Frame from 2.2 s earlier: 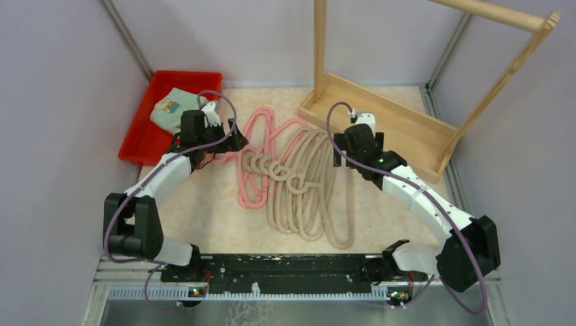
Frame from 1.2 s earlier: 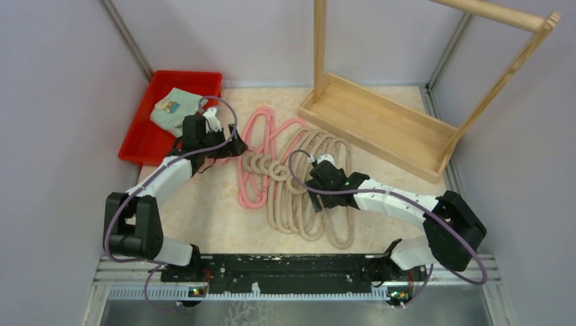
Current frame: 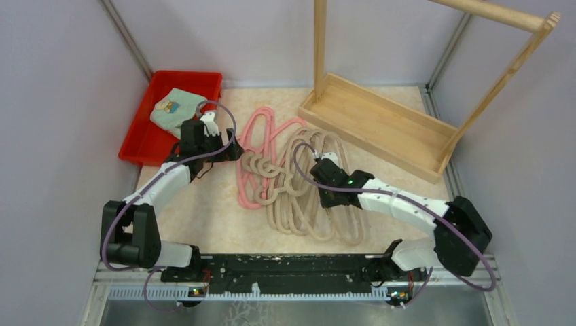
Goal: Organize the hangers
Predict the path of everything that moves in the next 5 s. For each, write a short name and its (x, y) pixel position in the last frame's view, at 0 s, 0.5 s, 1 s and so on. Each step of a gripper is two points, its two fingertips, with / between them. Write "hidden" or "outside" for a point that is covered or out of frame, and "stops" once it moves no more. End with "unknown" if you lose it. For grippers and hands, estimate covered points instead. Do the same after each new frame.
beige hanger: (339, 187) (341, 118) (346, 44) (365, 29) (380, 29) (390, 37) (394, 41) (385, 49) (389, 44) (382, 39) (389, 43)
robot's right gripper: (324, 201)/(326, 200) (322, 182)/(324, 181) (333, 53)/(335, 54) (355, 23)/(356, 25) (364, 18)/(365, 20) (374, 26)/(374, 28) (374, 40)/(382, 60) (401, 72)/(423, 88) (383, 136)/(406, 145) (319, 190)/(339, 185) (294, 210)/(309, 203)

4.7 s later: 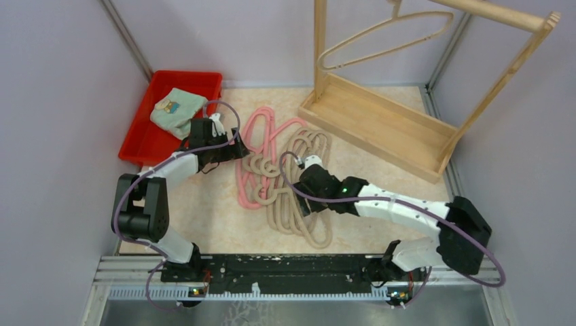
beige hanger: (387, 38) (390, 47) (391, 46) (392, 46) (395, 46) (397, 47) (396, 46) (393, 46) (388, 45) (386, 43) (384, 40)
beige hanger: (304, 189) (304, 189) (309, 171) (315, 152) (330, 134) (382, 103) (401, 86) (392, 81) (379, 91) (399, 63) (412, 51)
robot's right gripper: (303, 205)/(320, 197) (293, 217)/(306, 209) (302, 220)/(304, 219) (305, 202)/(307, 201) (315, 174)/(317, 174) (355, 142)/(357, 142) (361, 138)/(363, 138) (349, 123)/(352, 124) (342, 121)/(344, 122) (366, 89)/(367, 90) (386, 61)/(387, 62)

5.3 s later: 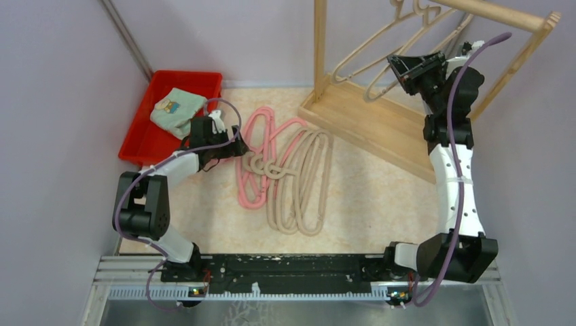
beige hanger: (383, 39) (380, 37) (374, 35) (348, 24) (325, 16) (324, 18) (326, 26) (327, 28) stops
beige hanger: (418, 47) (410, 43) (387, 35) (363, 27) (339, 19) (338, 19) (333, 27) stops
beige hanger: (307, 180) (307, 180) (307, 180) (307, 180) (307, 180) (307, 180) (307, 180) (307, 180) (307, 180) (310, 177) (336, 161)
robot's left gripper: (228, 151)/(248, 148) (219, 132)/(242, 131) (215, 127)/(238, 126) (213, 126)/(236, 126) (209, 125)/(233, 125) (208, 126)/(232, 126) (207, 125)/(231, 125) (211, 129)/(234, 129) (212, 135)/(236, 135) stops
robot's right gripper: (391, 57)/(391, 59) (387, 54)/(388, 55) (357, 45)/(358, 47) (336, 34)/(337, 36) (309, 28)/(310, 30) (308, 50)/(314, 60) (323, 65)/(337, 78) (302, 184)/(320, 183) (290, 203)/(307, 199) (299, 197)/(300, 197) (319, 189)/(321, 189)

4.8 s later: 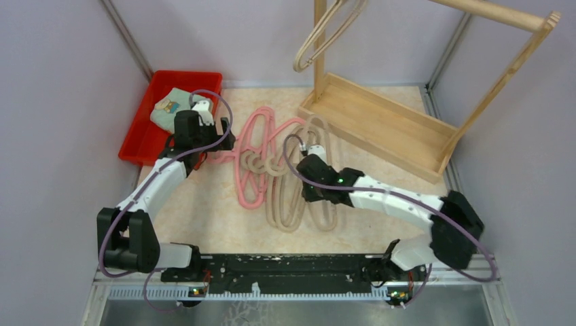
beige hanger: (316, 171) (358, 133) (358, 54) (363, 41) (367, 30) (362, 31) (356, 32) stops
robot's right gripper: (306, 193)/(307, 192) (349, 154)/(350, 154) (338, 77)/(339, 77) (350, 37)/(350, 38) (348, 34)/(349, 35) (344, 28)/(348, 35) (354, 62)/(369, 75) (299, 174)/(319, 171) (277, 197)/(294, 193) (268, 192)/(280, 189) (281, 193)/(283, 193)

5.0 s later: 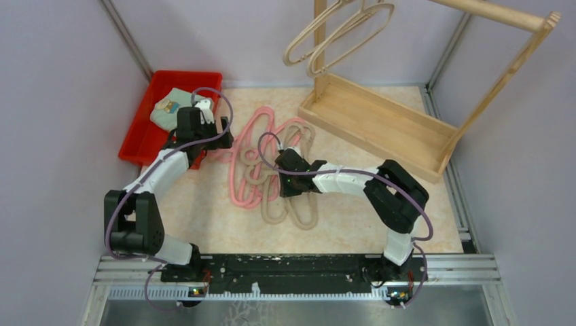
beige hanger: (294, 174) (329, 156) (373, 99) (383, 68) (390, 39) (385, 34) (370, 33) (374, 39) (371, 38) stops
robot's left gripper: (209, 140)/(232, 139) (210, 140)/(233, 139) (212, 140)/(234, 138) (212, 135)/(234, 134) (210, 133)/(233, 132) (207, 134)/(230, 132) (208, 133)/(231, 132) (211, 135)/(234, 133) (208, 136)/(230, 132) (201, 137)/(222, 132) (200, 140)/(221, 134)
robot's right gripper: (282, 193)/(285, 193) (314, 177)/(317, 177) (342, 120)/(345, 121) (353, 69)/(354, 71) (371, 33)/(371, 35) (367, 32)/(367, 34) (365, 38)/(369, 54) (329, 108)/(346, 114) (268, 188)/(288, 183) (261, 191)/(275, 189) (272, 189)/(275, 188)

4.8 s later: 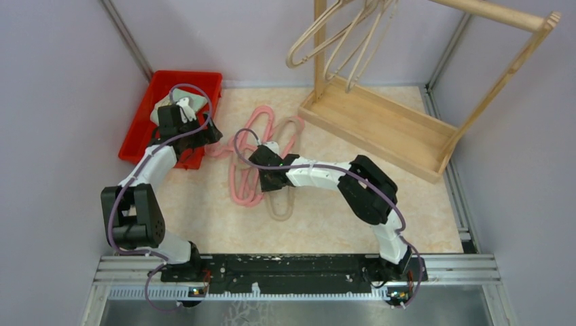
beige hanger: (278, 167) (301, 165) (352, 123) (375, 94) (389, 68) (407, 46) (408, 44) (398, 42) (388, 39) (378, 37) (373, 37)
robot's left gripper: (200, 140)/(221, 135) (200, 139)/(221, 133) (204, 137)/(225, 131) (204, 133)/(226, 128) (203, 123)/(224, 118) (203, 124)/(225, 119) (205, 124)/(227, 119) (204, 124)/(226, 120) (198, 124)/(219, 119) stops
robot's right gripper: (265, 188)/(268, 188) (292, 186)/(295, 185) (344, 152)/(348, 152) (358, 108)/(361, 109) (367, 76)/(369, 78) (397, 51)/(398, 53) (399, 50)/(399, 52) (377, 48)/(378, 50) (360, 41)/(361, 44) (357, 52)/(365, 66) (382, 53)/(390, 60)

